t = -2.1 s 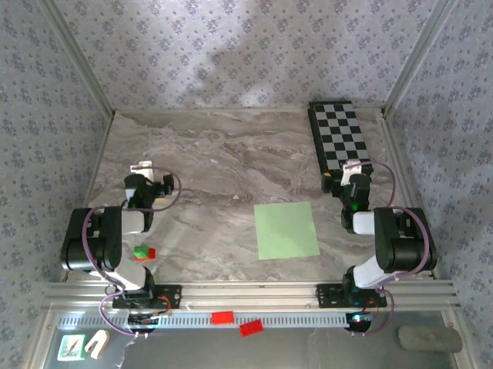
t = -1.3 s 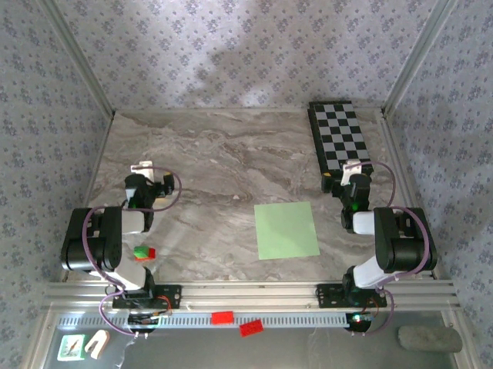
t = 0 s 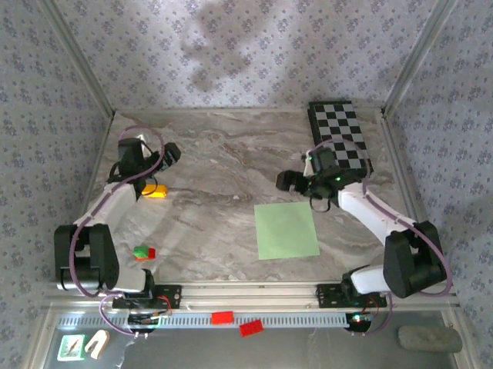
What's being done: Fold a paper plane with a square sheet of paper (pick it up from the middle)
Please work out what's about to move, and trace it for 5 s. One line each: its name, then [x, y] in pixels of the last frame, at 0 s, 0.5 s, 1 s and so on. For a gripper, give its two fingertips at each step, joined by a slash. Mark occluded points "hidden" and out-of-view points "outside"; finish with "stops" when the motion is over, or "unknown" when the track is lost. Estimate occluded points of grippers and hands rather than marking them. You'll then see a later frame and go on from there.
green square paper sheet: [287, 230] [287, 230] [263, 203] [240, 191] [240, 191] [240, 191] [240, 192] [240, 192] [241, 192] [248, 189] [249, 191]
robot's left gripper: [156, 162]/[175, 150] [165, 163]/[184, 151] [166, 167]/[185, 154] [170, 175]/[190, 161] [209, 176]/[234, 173] [230, 184]/[254, 186] [230, 189]/[253, 192] [231, 189]/[252, 192] [238, 190]/[246, 190] [248, 181]/[253, 178] [241, 192]/[246, 191]
robot's right gripper: [280, 183]/[302, 188] [266, 216]/[289, 220] [249, 191]/[271, 197] [228, 172]/[247, 182] [273, 157]/[295, 168] [283, 167]/[305, 178] [285, 169]/[307, 180] [286, 169]/[308, 180] [286, 165]/[307, 177] [274, 163]/[288, 172] [258, 184]/[264, 187]

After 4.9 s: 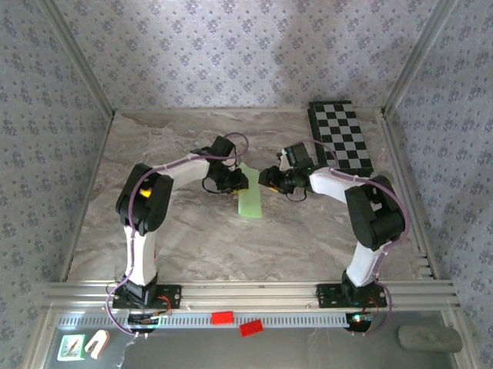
robot's left gripper: [242, 191]/[247, 189] [240, 195]/[244, 194] [237, 194]/[245, 192] [229, 195]/[239, 193] stops
robot's right gripper: [260, 182]/[268, 186] [254, 189]/[255, 190] [256, 193]/[257, 194] [255, 191]/[258, 192] [262, 178]/[269, 181] [263, 183]/[270, 186] [257, 186]/[262, 189] [256, 190]/[261, 192] [254, 190]/[258, 191] [255, 194]/[258, 195] [257, 194]/[259, 195]

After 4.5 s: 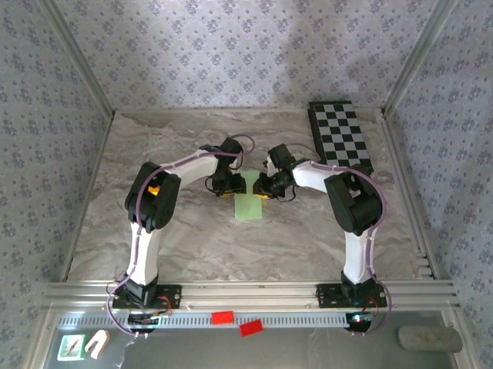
robot's left gripper: [229, 197]/[241, 195] [229, 194]/[241, 193] [245, 184]/[249, 183] [246, 197]/[249, 196] [241, 199]/[244, 198] [228, 192]/[231, 190] [245, 191]/[248, 189] [230, 187]/[233, 186] [243, 183]/[246, 182] [234, 181]/[237, 180] [225, 173]/[228, 172]

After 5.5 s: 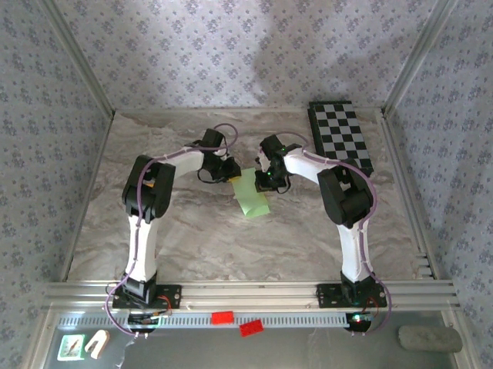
robot's left gripper: [236, 178]/[239, 176] [219, 163]/[222, 161] [242, 189]/[245, 187] [243, 198]/[246, 196] [239, 201]/[242, 200] [241, 199]/[244, 198] [241, 209]/[243, 208] [231, 208]/[233, 207] [242, 213]/[245, 212] [231, 216]/[233, 215] [240, 188]/[243, 186]

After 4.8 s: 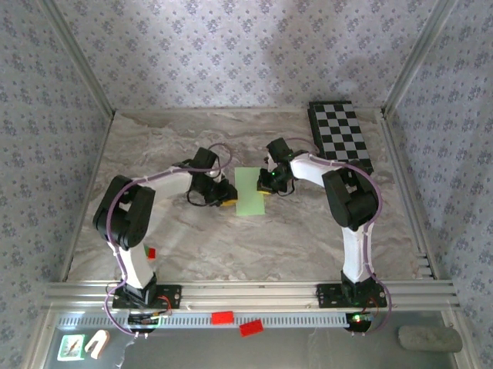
robot's left gripper: [233, 202]/[237, 200] [240, 188]/[244, 186] [242, 187]/[246, 183] [240, 189]/[246, 186] [240, 189]/[245, 186] [240, 189]/[245, 186] [240, 189]/[245, 186] [240, 189]/[245, 186] [239, 182]/[245, 178] stops
robot's right gripper: [260, 191]/[261, 191] [255, 181]/[260, 182] [260, 192]/[268, 195] [262, 202]/[270, 206] [260, 208]/[267, 211] [258, 206]/[264, 209] [259, 205]/[263, 208] [262, 205]/[262, 206] [264, 206]/[264, 206] [254, 197]/[254, 197] [246, 193]/[246, 193]

